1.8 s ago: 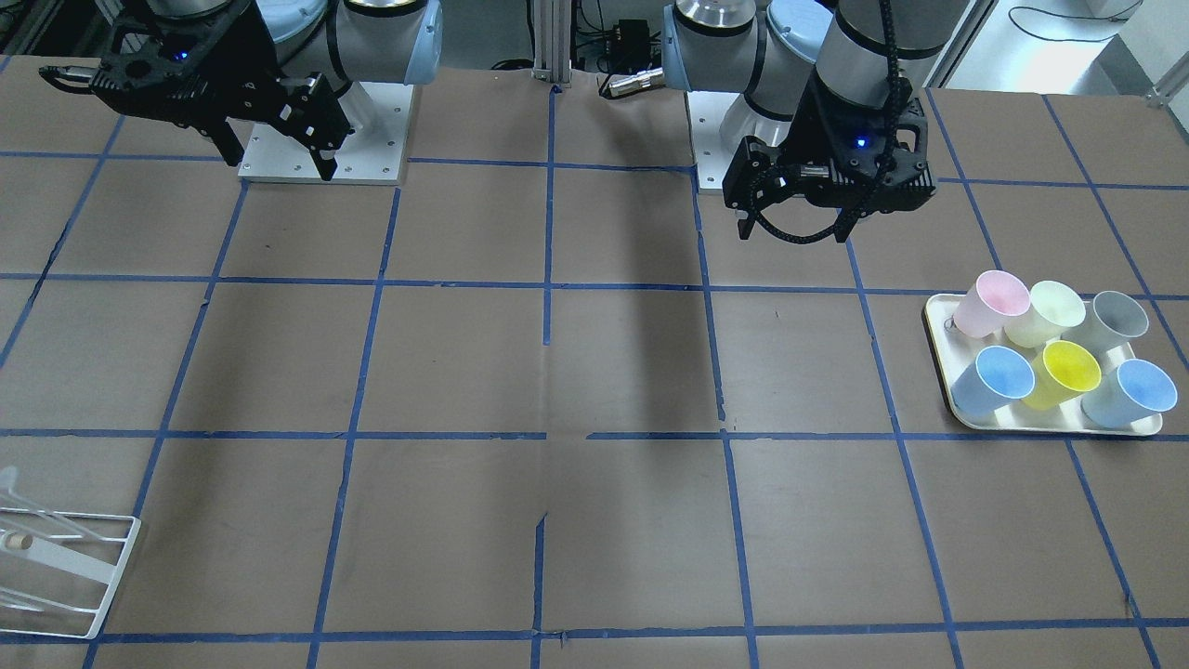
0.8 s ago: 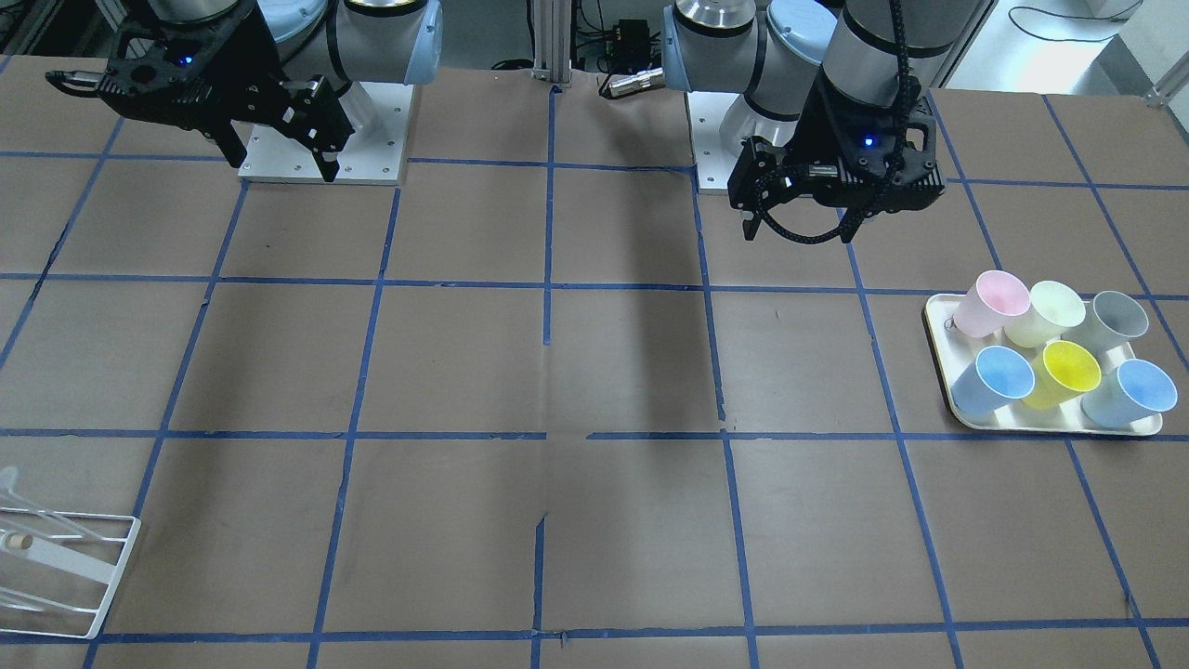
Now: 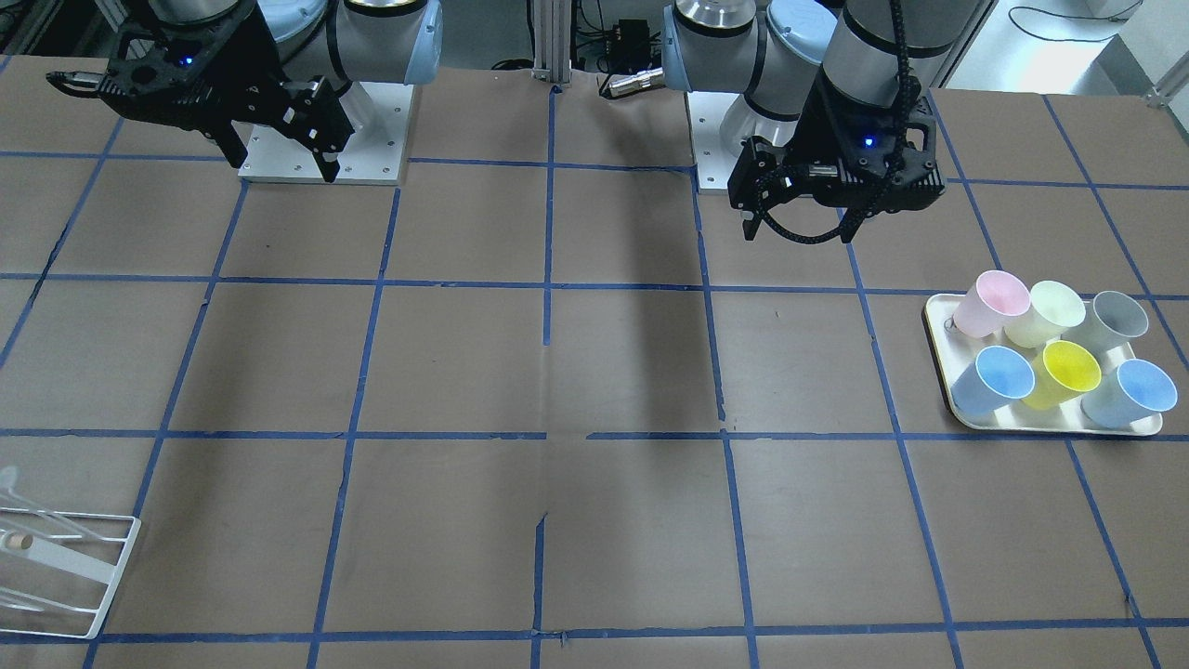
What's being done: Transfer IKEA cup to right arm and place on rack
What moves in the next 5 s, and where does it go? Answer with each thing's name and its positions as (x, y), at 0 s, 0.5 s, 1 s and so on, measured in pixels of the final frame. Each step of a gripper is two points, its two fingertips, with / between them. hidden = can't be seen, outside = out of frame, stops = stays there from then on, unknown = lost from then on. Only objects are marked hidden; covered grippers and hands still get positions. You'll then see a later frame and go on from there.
robot's left gripper: (838, 237)/(751, 235) (839, 237)/(752, 235) (838, 238)/(751, 235) (840, 239)/(754, 236) (915, 257)/(829, 249) (1066, 282)/(987, 261) (1121, 289)/(1051, 258) (1120, 299)/(1067, 269) (1101, 321)/(1059, 293) (1088, 324)/(1049, 295) (1075, 330)/(1044, 307)
robot's right gripper: (330, 175)/(248, 163) (330, 175)/(248, 163) (331, 176)/(249, 164) (327, 177)/(246, 164) (330, 178)/(248, 165) (367, 193)/(292, 189) (377, 219)/(327, 229) (386, 214)/(363, 242) (395, 230)/(385, 267) (420, 174)/(422, 227) (453, 113)/(455, 181)

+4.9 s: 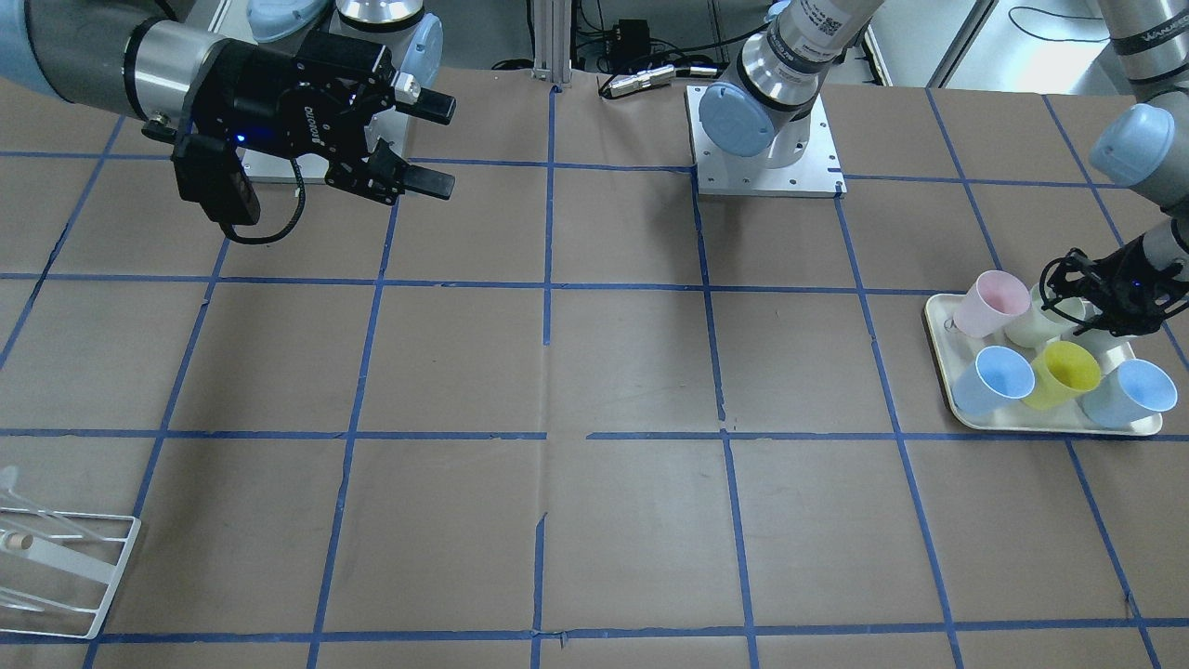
white plastic cup: (1044, 314) (1048, 308) (1052, 302) (1074, 277) (1013, 234) (889, 198) (760, 168) (656, 144) (603, 133) (552, 123) (554, 121)
robot's left gripper: (1077, 330)/(1045, 305) (1060, 321)/(1057, 319) (1076, 316)/(1074, 314) (1105, 291)/(1103, 290) (1060, 250)/(1057, 248) (906, 218)/(904, 216) (776, 210)/(775, 208) (649, 173)/(649, 170) (579, 156)/(579, 153) (562, 153)/(561, 150) (558, 156)/(558, 153)
robot's right gripper: (446, 118)/(448, 184) (467, 116)/(469, 185) (475, 133)/(482, 202) (465, 143)/(478, 208) (455, 155)/(471, 213) (473, 149)/(486, 197) (482, 129)/(492, 182) (483, 115)/(495, 180) (484, 108)/(499, 174) (490, 99)/(506, 162) (506, 96)/(518, 153)

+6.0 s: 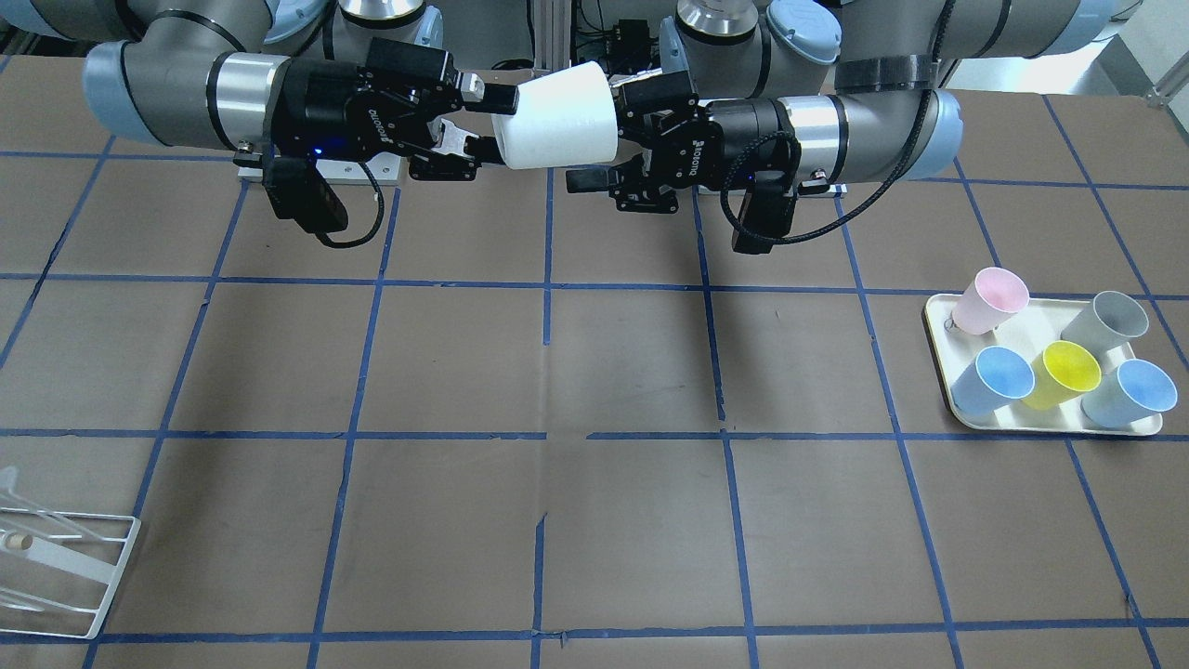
white plastic cup: (557, 119) (516, 127) (473, 136) (400, 192) (327, 249) (249, 298) (158, 326) (83, 365) (20, 404) (21, 427) (23, 450)
robot's left gripper: (564, 177)/(562, 129) (589, 178)/(585, 110) (680, 183)/(651, 132) (761, 220)/(695, 199) (795, 226)/(716, 223) (799, 223)/(717, 223) (810, 235)/(725, 230) (814, 249)/(729, 246) stops
robot's right gripper: (511, 104)/(520, 147) (485, 115)/(498, 158) (420, 121)/(442, 164) (374, 189)/(380, 220) (321, 251)/(301, 261) (260, 275)/(215, 280) (184, 302)/(122, 311) (88, 346)/(15, 357) (33, 372)/outside (26, 407)/outside (30, 438)/outside

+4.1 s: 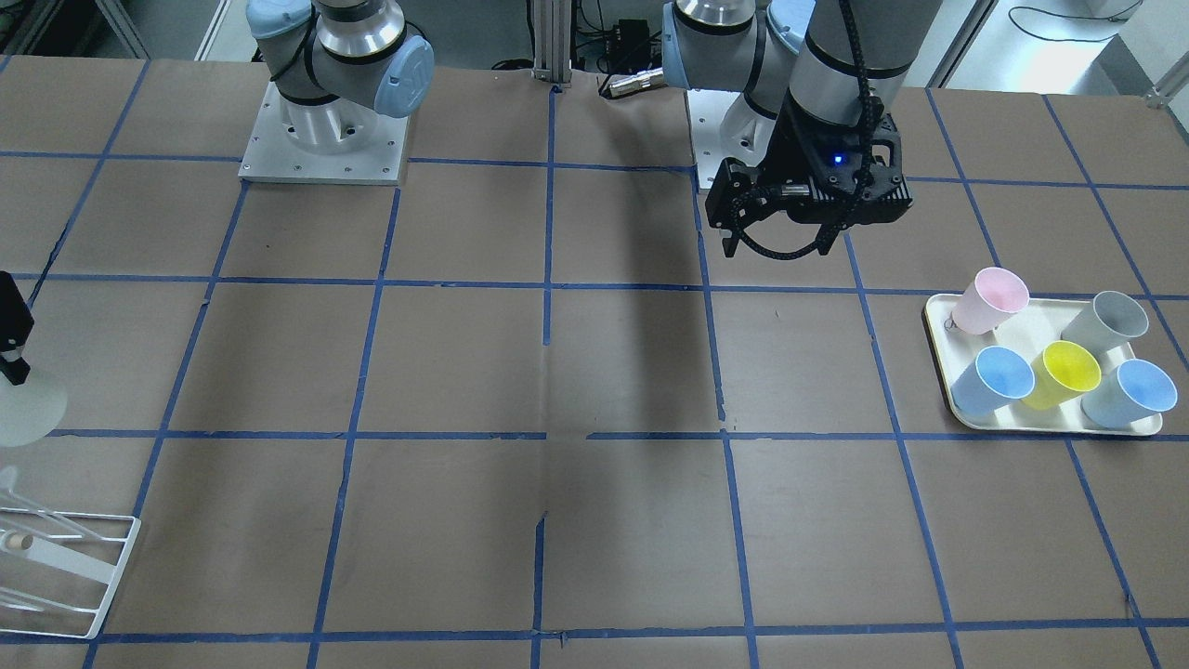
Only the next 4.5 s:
white plastic cup: (19, 407) (21, 430) (23, 453) (26, 476) (29, 479) (34, 488) (40, 492) stops
robot's right gripper: (32, 376)/outside (26, 412)/outside (30, 439)/outside (41, 449)/outside (44, 455)/outside (51, 462)/outside (55, 451)/outside (97, 374)/(9, 381) (199, 268)/(112, 266) (277, 178)/(195, 172)

